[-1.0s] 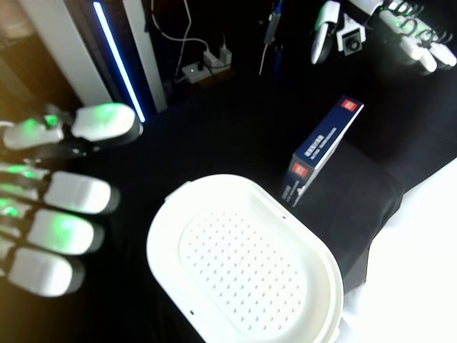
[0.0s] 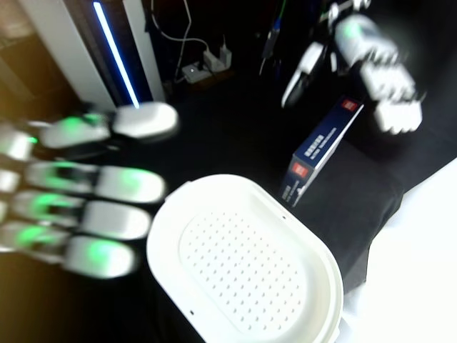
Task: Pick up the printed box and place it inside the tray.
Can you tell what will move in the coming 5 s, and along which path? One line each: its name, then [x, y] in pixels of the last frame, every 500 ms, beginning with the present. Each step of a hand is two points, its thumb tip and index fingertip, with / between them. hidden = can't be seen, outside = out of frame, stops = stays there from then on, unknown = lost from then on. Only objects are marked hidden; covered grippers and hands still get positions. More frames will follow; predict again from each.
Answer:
blue and white printed box: [321, 152] [318, 155] [311, 153] [313, 126] [315, 98] [291, 61] [250, 73] [251, 84] [255, 92] [253, 103] [244, 131]
left robot hand: [118, 146]/[176, 119] [177, 119]/[245, 121] [179, 119]/[246, 119] [183, 115]/[251, 117] [187, 110]/[256, 115] [201, 97]/[270, 94] [223, 101]/[296, 84] [239, 101]/[272, 99] [238, 107]/[271, 109] [229, 114]/[260, 120] [219, 132]/[249, 141]
right robot hand: [285, 105]/[385, 130] [286, 137]/[374, 178] [298, 140]/[323, 160] [305, 107]/[331, 124] [312, 74]/[338, 89] [289, 44]/[313, 61] [250, 63]/[266, 77] [253, 71]/[270, 96] [216, 46]/[285, 58] [217, 32]/[316, 45] [237, 26]/[343, 36]

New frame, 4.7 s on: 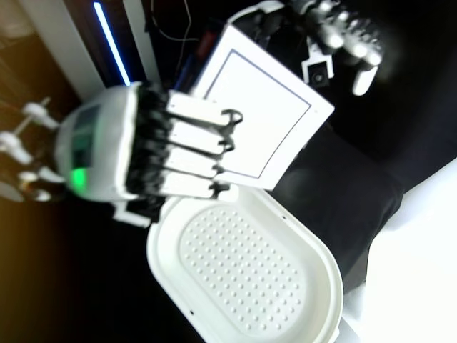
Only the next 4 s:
blue and white printed box: [250, 108] [241, 147] [232, 187] [223, 205] [214, 218] [211, 221] stops
left robot hand: [223, 118]/[254, 125] [216, 142]/[246, 152] [210, 165]/[237, 179] [206, 184]/[254, 202] [204, 200]/[277, 225] [211, 180]/[286, 190] [221, 149]/[291, 141] [220, 130]/[285, 111] [212, 118]/[272, 95]
right robot hand: [227, 30]/[332, 46] [244, 24]/[351, 29] [261, 17]/[369, 13] [265, 19]/[364, 14] [264, 22]/[352, 19] [265, 24]/[349, 23] [265, 26]/[348, 26] [267, 27]/[352, 27] [269, 26]/[358, 27]

